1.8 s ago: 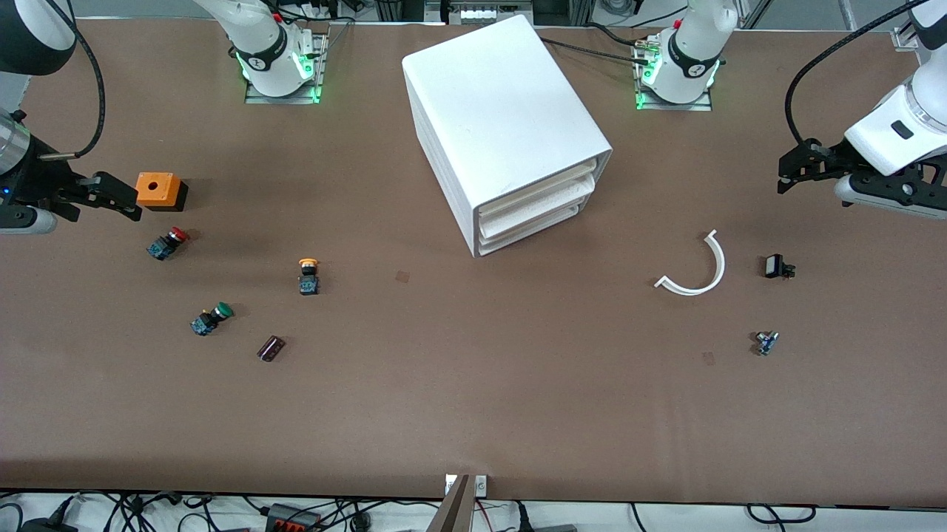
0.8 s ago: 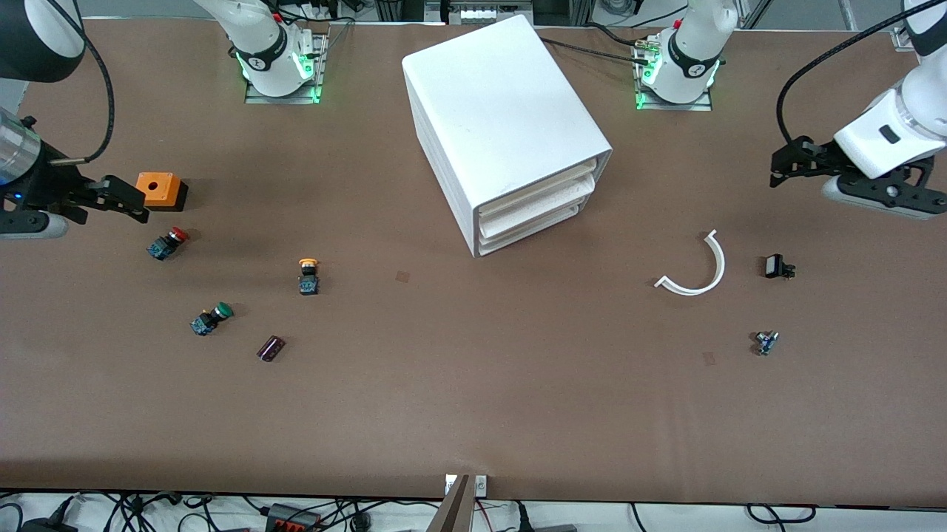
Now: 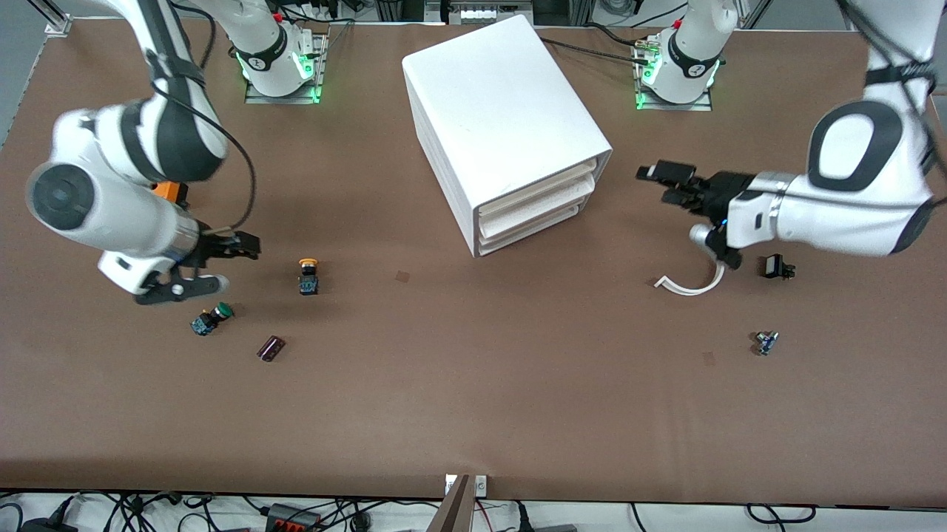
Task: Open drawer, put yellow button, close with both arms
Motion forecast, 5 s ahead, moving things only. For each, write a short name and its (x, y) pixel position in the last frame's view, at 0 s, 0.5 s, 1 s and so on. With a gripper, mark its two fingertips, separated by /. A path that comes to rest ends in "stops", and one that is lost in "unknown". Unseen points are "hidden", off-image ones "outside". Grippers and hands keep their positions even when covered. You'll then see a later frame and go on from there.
yellow push button: (308, 276) (308, 276) (308, 276) (306, 279) (305, 282) (303, 284) hidden (411, 271) (480, 237) (505, 235) (530, 233)
white drawer: (525, 168) (525, 168) (525, 169) (532, 180) (538, 192) (545, 204) (553, 218) stops
robot's left gripper: (638, 174)/(660, 197) (595, 197)/(599, 217) (572, 171)/(572, 188) (567, 173)/(567, 177) (570, 183)/(570, 187) (593, 232)/(593, 236) (605, 244)/(606, 252) (641, 247)/(652, 267) (699, 244)/(735, 264) (772, 252)/(831, 271) (790, 261)/(852, 270)
robot's right gripper: (206, 264)/(253, 256) (251, 276)/(293, 267) (276, 280)/(315, 271) (283, 277)/(320, 268) (293, 274)/(311, 270) (289, 280)/(303, 277) (311, 297)/(327, 291) (398, 271)/(415, 262) (478, 230)/(496, 223) (508, 229)/(526, 222) (533, 222)/(549, 215)

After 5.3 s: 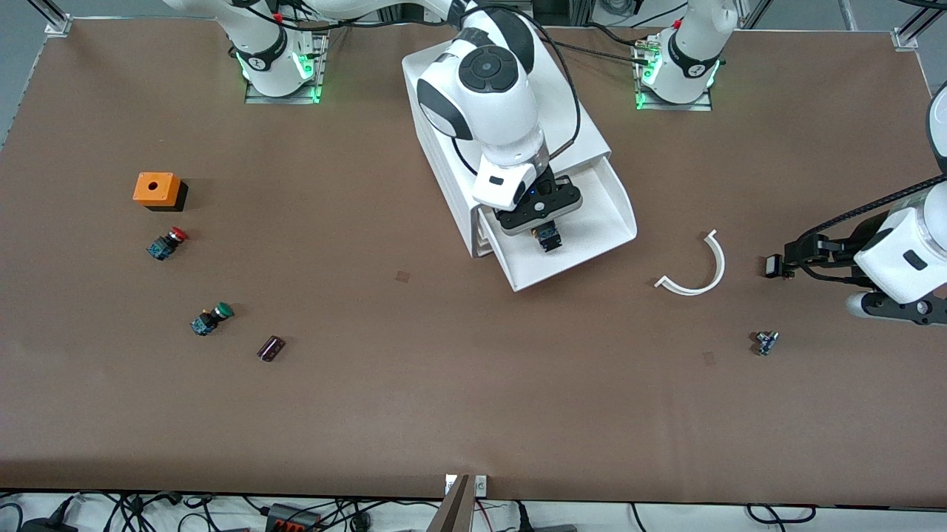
yellow push button: (546, 232) (549, 233) (551, 232) (552, 235) (551, 233) (550, 232) (550, 232) (547, 226) (535, 208) hidden hidden
white drawer: (555, 220) (555, 220) (555, 220) (555, 220) (555, 220) (555, 220) (555, 220) (551, 214) (539, 196) (528, 174) (525, 168)
robot's left gripper: (788, 264)/(849, 271) (782, 267)/(843, 267) (784, 266)/(846, 266) (782, 266)/(844, 266) (774, 263)/(836, 264) (711, 292)/(767, 287) (624, 311)/(667, 297) (574, 287)/(616, 277) (540, 254)/(581, 242) (517, 222)/(558, 210) (514, 212)/(555, 200)
robot's right gripper: (534, 231)/(550, 225) (538, 234)/(554, 228) (537, 229)/(552, 223) (529, 230)/(569, 215) (508, 229)/(559, 214) (407, 254)/(459, 252) (281, 295)/(332, 300) (210, 298)/(260, 307) (158, 287)/(209, 299) (66, 256)/(120, 266) (33, 240)/(92, 244)

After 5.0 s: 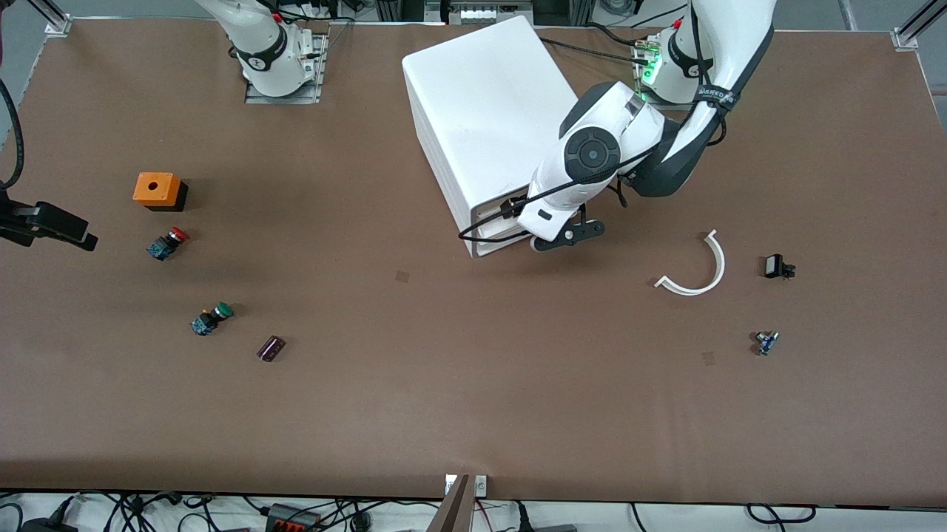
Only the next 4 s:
robot's left gripper: (514, 212)/(555, 201) (518, 211)/(559, 200) (618, 253)/(667, 248) (741, 252)/(798, 259) (793, 223)/(853, 229) (779, 194)/(838, 201) stops
robot's right gripper: (34, 240)/(92, 245) (47, 219)/(104, 222) (57, 209)/(113, 211) (46, 207)/(103, 209) (49, 206)/(106, 209) (51, 207)/(108, 209) (54, 205)/(112, 207) (61, 201)/(117, 202) (68, 192)/(123, 194)

